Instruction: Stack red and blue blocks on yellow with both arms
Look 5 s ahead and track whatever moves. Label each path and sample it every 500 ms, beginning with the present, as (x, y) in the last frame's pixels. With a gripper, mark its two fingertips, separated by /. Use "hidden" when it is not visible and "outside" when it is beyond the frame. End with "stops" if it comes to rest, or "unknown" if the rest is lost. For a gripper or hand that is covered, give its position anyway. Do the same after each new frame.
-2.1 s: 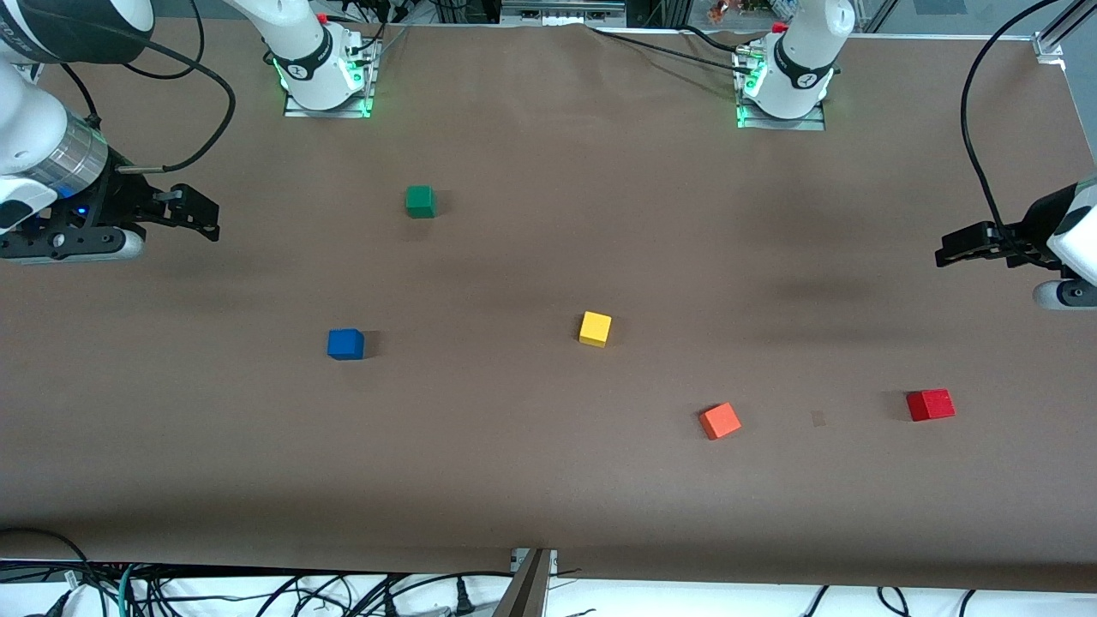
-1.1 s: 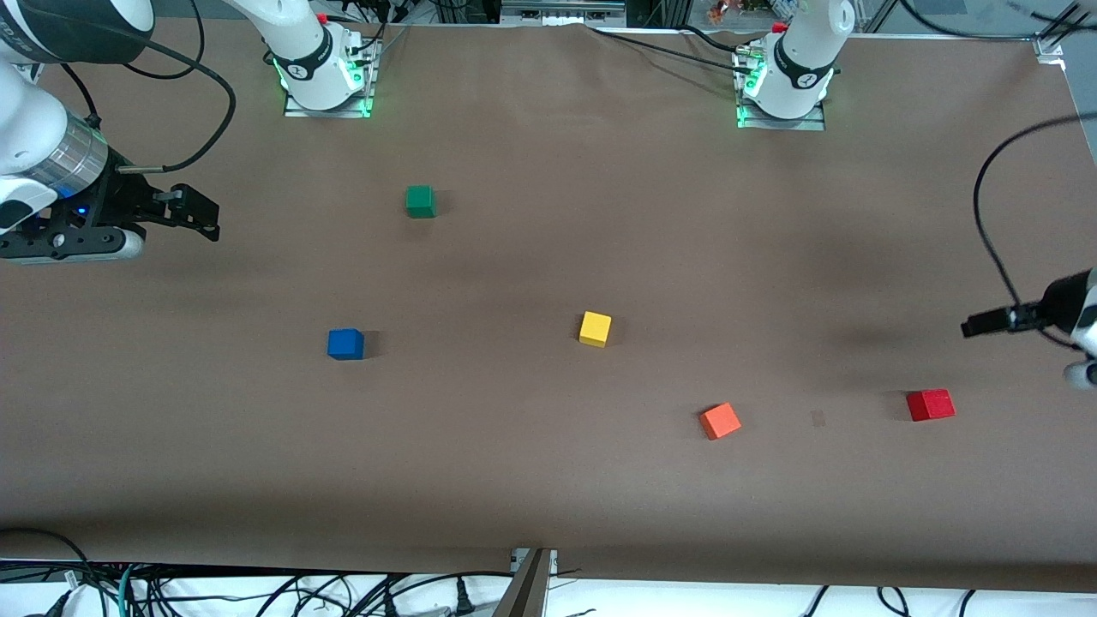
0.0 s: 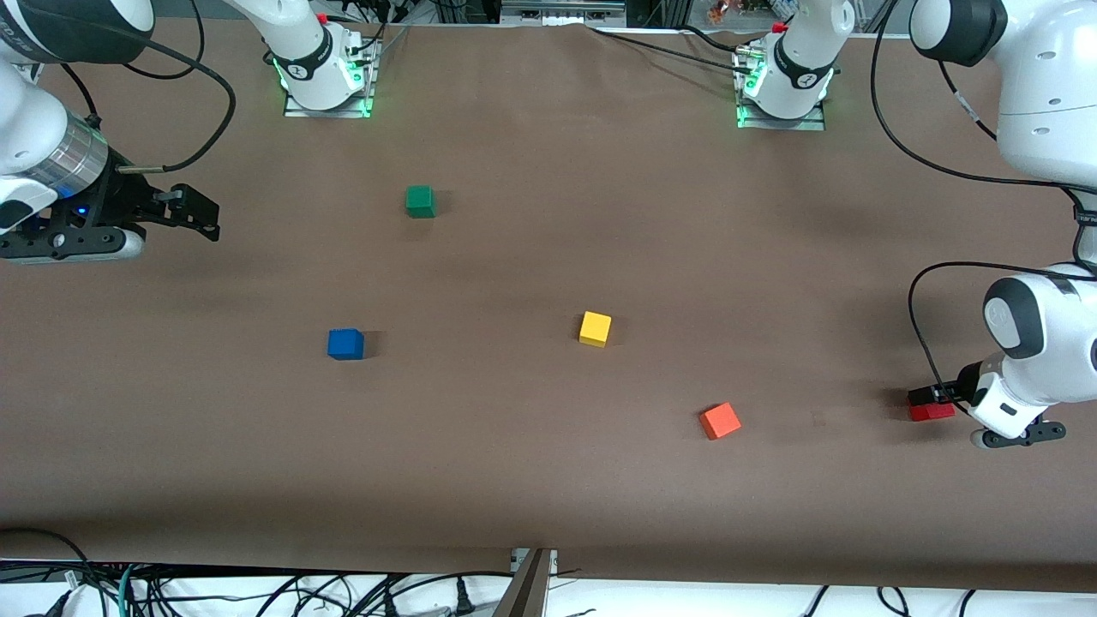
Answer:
red block: (931, 405) (906, 411) (882, 418) (867, 422) hidden (611, 326) (603, 327) (602, 325) stops
blue block: (346, 344) (346, 344) (346, 344) (346, 344) (346, 344) (346, 344) (346, 345) (354, 347) (402, 340) (429, 343) (452, 347)
robot's left gripper: (914, 400)/(960, 393) (909, 404)/(952, 397) (911, 412)/(938, 408) (774, 402)/(805, 407) (628, 336)/(655, 351) (598, 312)/(623, 328) (591, 316)/(616, 329) (584, 313)/(610, 323) stops
robot's right gripper: (147, 239)/(214, 236) (154, 241)/(221, 236) (207, 271)/(267, 260) (265, 332)/(314, 326) (296, 351)/(341, 350) (315, 348)/(358, 348) (330, 346)/(357, 346) (325, 348)/(352, 348) (382, 336)/(411, 341) (426, 351)/(455, 357) (446, 349)/(474, 356)

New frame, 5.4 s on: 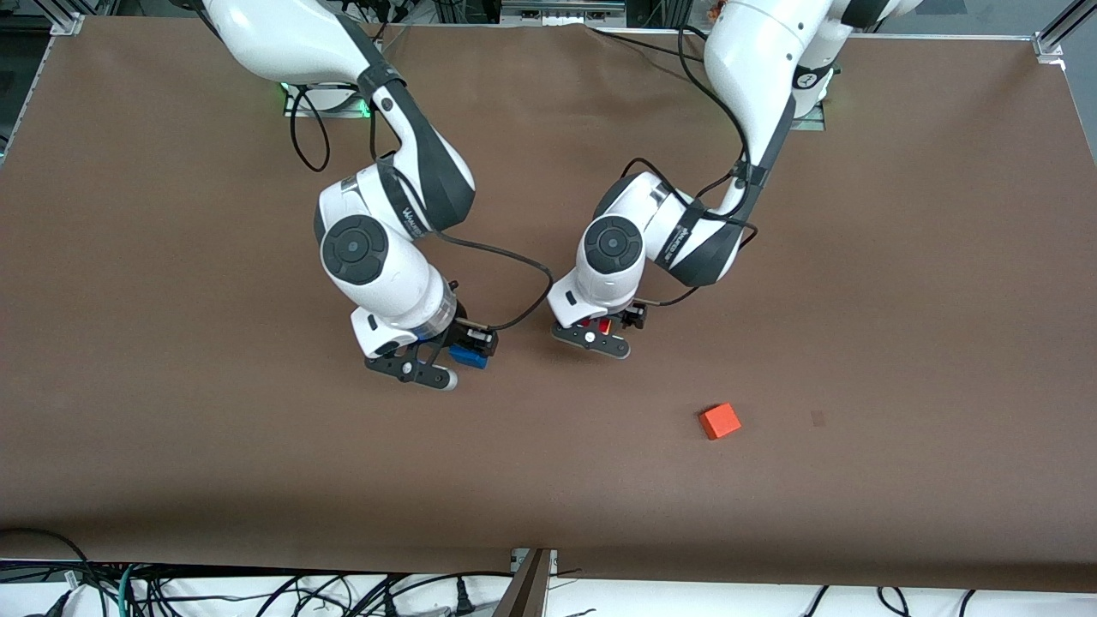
blue block: (470, 350) (492, 340) (551, 322) (592, 301) (596, 306) stops
robot's left gripper: (577, 308)/(623, 322) (685, 355)/(744, 358) (900, 361)/(964, 351) (944, 332)/(1006, 319) (975, 312)/(1037, 298) (947, 272)/(1009, 261) stops
robot's right gripper: (454, 345)/(483, 353) (478, 334)/(505, 344) (537, 317)/(563, 330) (583, 291)/(609, 303) (583, 301)/(609, 313) (582, 305)/(608, 316) (582, 307)/(608, 317) (579, 306)/(612, 320) (571, 305)/(615, 324) (534, 304)/(584, 322) (408, 289)/(464, 306)

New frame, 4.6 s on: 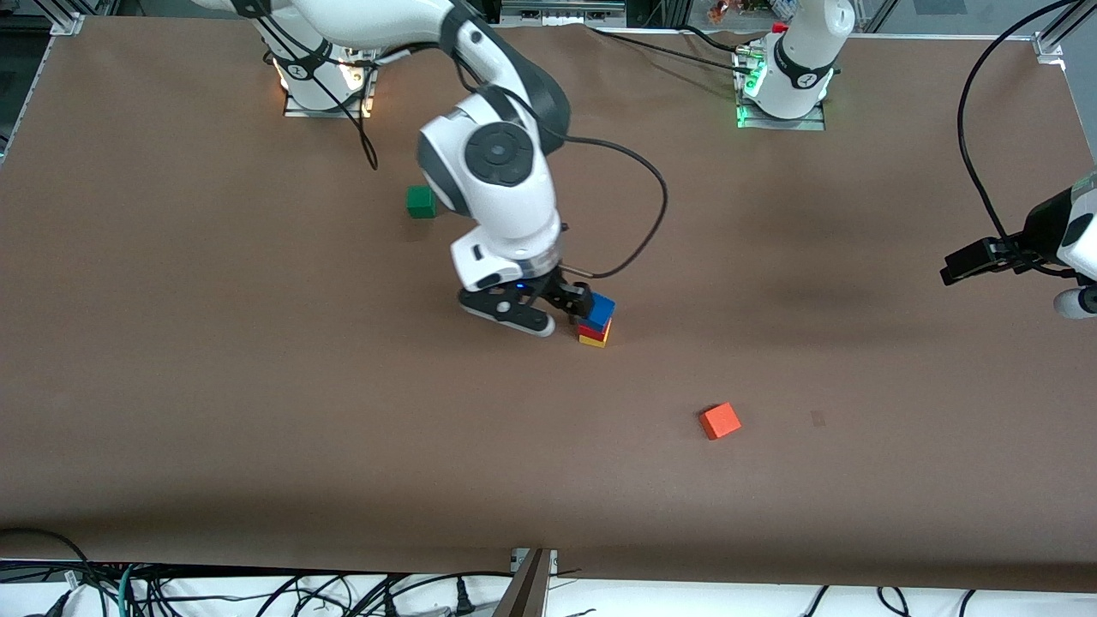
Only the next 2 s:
robot's right gripper: (518, 302)/(570, 320) (374, 282)/(431, 298) (261, 209)/(319, 219) (152, 196)/(216, 194) (153, 200)/(218, 197)

